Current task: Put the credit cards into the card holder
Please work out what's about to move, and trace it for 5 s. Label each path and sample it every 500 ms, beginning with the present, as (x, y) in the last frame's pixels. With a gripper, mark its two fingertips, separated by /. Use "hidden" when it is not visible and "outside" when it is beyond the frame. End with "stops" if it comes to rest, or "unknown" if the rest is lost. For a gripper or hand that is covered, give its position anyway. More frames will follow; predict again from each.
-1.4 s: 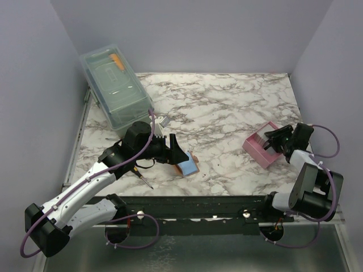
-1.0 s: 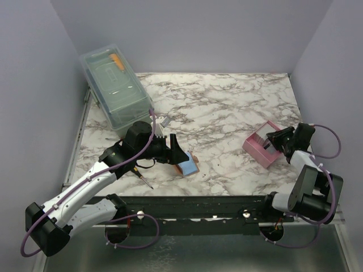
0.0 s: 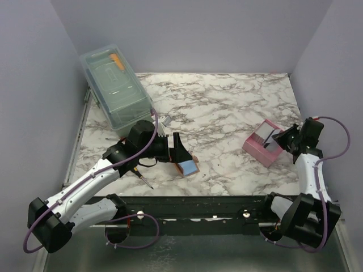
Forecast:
grey card with black stripe: (272, 141) (237, 141) (202, 141) (184, 143) (181, 152) (182, 159) (177, 165) stops
robot's left gripper: (178, 156)/(192, 157) (181, 147)/(189, 144) (179, 148)/(182, 145) (180, 145)/(181, 144) (179, 151)/(179, 151) (183, 156)/(183, 156) (173, 166)/(173, 166) (171, 170)/(171, 170) (173, 169)/(173, 169) (173, 168)/(173, 168) (176, 167)/(176, 167)
robot's right gripper: (274, 136)/(274, 136) (212, 133)/(212, 133) (191, 140)/(191, 140) (186, 143)/(186, 143) (188, 150)/(192, 150) (189, 168)/(189, 168) (188, 168)/(188, 168) (187, 167)/(187, 167) (185, 165)/(185, 165) (186, 164)/(186, 164) (187, 162)/(187, 162)

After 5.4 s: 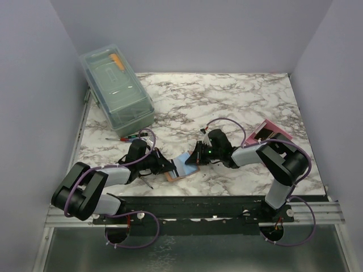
grey card with black stripe: (178, 167) (178, 167) (178, 167) (178, 167) (179, 166) (181, 166) (183, 166) (184, 165) (185, 165) (185, 164) (188, 162)
robot's left gripper: (175, 166)/(175, 166) (174, 166)/(174, 166) (175, 166)/(175, 166) (175, 166)/(175, 166) (177, 165)/(177, 165) (180, 163)/(180, 163) (180, 164)/(184, 160) (177, 164)/(179, 163) (185, 163)/(185, 163) (181, 166)/(182, 165) (185, 163)/(185, 163)
robot's right gripper: (187, 162)/(187, 162) (187, 162)/(187, 162) (187, 162)/(187, 162) (187, 162)/(187, 162) (189, 160)/(189, 160) (191, 158)/(193, 158) (194, 159)/(196, 159) (195, 160)/(196, 160) (195, 160)/(196, 161) (197, 163)/(199, 164) (196, 163)/(198, 164)

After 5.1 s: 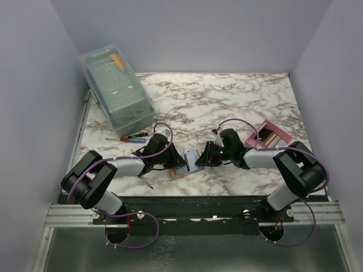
grey card with black stripe: (189, 162) (189, 162) (189, 162) (190, 162) (190, 162) (189, 163) (189, 163) (189, 163) (187, 163) hidden (179, 166)
robot's left gripper: (185, 163)/(186, 163) (183, 164)/(185, 164) (188, 166)/(190, 165) (181, 165)/(184, 164) (186, 166)/(186, 166) (186, 166)/(186, 166) (186, 166)/(186, 166) (186, 166)/(186, 166) (181, 163)/(184, 162) (166, 151)/(172, 149) (165, 153)/(176, 150)
robot's right gripper: (196, 163)/(199, 164) (198, 164)/(202, 165) (196, 164)/(201, 165) (198, 164)/(203, 166) (198, 164)/(202, 165) (196, 163)/(201, 164) (195, 159)/(199, 160) (193, 162)/(197, 163) (185, 164)/(189, 164) (169, 171)/(176, 171) (220, 128)/(233, 133)

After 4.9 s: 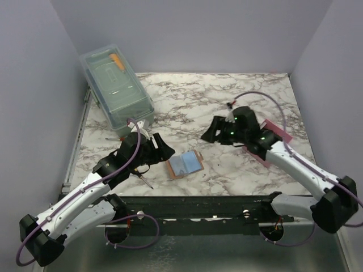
gold card with black stripe: hidden (270, 138) (270, 138) (270, 138) (270, 138) (268, 138) (265, 136) (250, 131) (218, 145) (195, 159) (191, 164)
pink card box: (267, 143) (267, 143) (267, 143) (267, 143) (267, 143) (265, 142) (264, 140) (262, 137) stops
robot's left gripper: (163, 154)/(174, 151) (172, 155)/(183, 154) (174, 156)/(184, 156) (174, 157)/(184, 156) (174, 157)/(184, 156) (175, 157)/(184, 156) (175, 157)/(184, 156) (175, 161)/(185, 159) (174, 166)/(180, 165) (171, 168)/(174, 168) (171, 169)/(174, 168)
robot's right gripper: (202, 137)/(214, 138) (262, 132)/(271, 139) (258, 125)/(264, 133) (256, 122)/(261, 132) (255, 122)/(259, 132) (257, 124)/(259, 129) (258, 125)/(258, 126) (263, 131)/(263, 131) (220, 139)/(220, 139) (198, 159)/(198, 159) (195, 164)/(195, 164)

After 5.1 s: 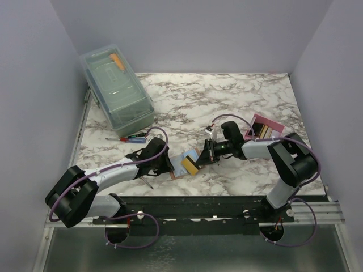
gold card with black stripe: (191, 165) (192, 164) (192, 165) (193, 165) (194, 166) (193, 165) (191, 164) (189, 163) (186, 162) (180, 165) (180, 164)
robot's right gripper: (195, 164)/(195, 164) (196, 164)/(196, 164) (197, 164)/(197, 164) (197, 165)/(197, 165) (198, 166)/(198, 166) (198, 166)/(198, 166) (196, 167)/(196, 167) (193, 163)/(193, 163) (190, 163)/(190, 163) (186, 166)/(186, 166) (187, 164)/(190, 164)

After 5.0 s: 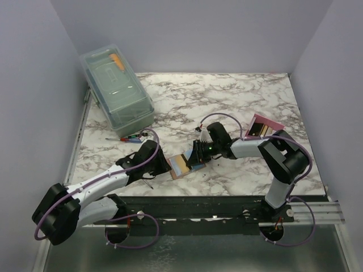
robot's left gripper: (167, 169)/(171, 168) (169, 171)/(170, 170) (169, 171)/(170, 170) (170, 169)/(171, 169) (169, 168)/(170, 168) (171, 170)/(172, 170) (170, 170)/(172, 169) (167, 168)/(175, 166) (172, 164)/(181, 163) stops
robot's right gripper: (187, 164)/(190, 164) (179, 167)/(184, 166) (180, 168)/(187, 165) (177, 168)/(186, 166) (184, 163)/(194, 161) (175, 168)/(185, 165) (180, 161)/(190, 159) (232, 122)/(245, 127) (248, 120)/(257, 130) (246, 116)/(253, 126) (244, 118)/(250, 128)

